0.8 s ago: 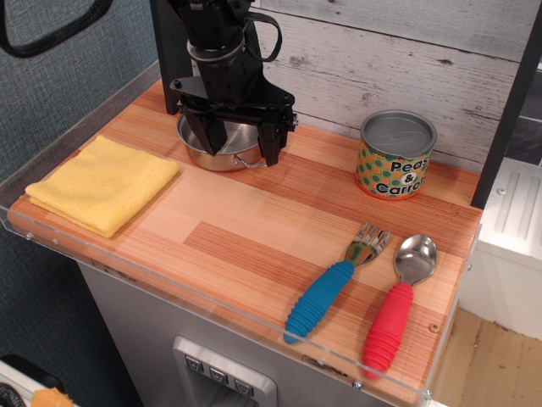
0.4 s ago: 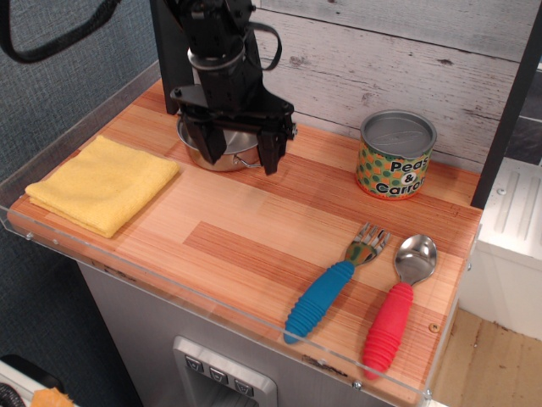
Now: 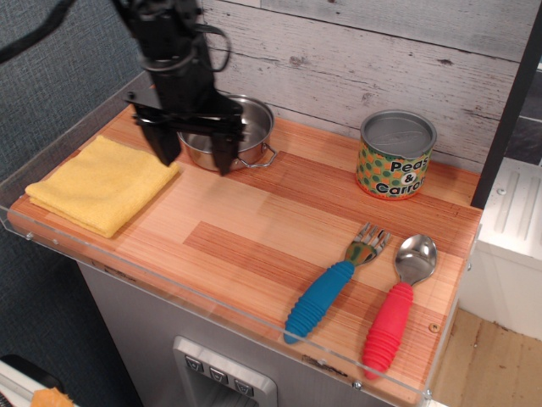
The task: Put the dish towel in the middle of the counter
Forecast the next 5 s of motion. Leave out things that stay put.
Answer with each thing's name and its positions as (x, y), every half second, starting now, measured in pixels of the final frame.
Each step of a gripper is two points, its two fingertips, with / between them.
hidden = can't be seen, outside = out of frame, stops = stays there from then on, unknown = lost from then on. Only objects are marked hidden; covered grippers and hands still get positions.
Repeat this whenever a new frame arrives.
folded yellow dish towel: (104, 185) (104, 185) (104, 185) (108, 189) (114, 199) (147, 214) (179, 226) (210, 234) (230, 245) (234, 248) (234, 250)
black robot gripper: (168, 165)/(224, 175) (128, 168)/(164, 176) (105, 176)/(122, 181) (111, 190)/(119, 193) (118, 201)/(125, 203) (150, 214)/(158, 217) (182, 223)/(191, 227) (213, 230)/(222, 233) (232, 240)/(242, 243) (237, 242)/(246, 246) (226, 233)/(260, 242)

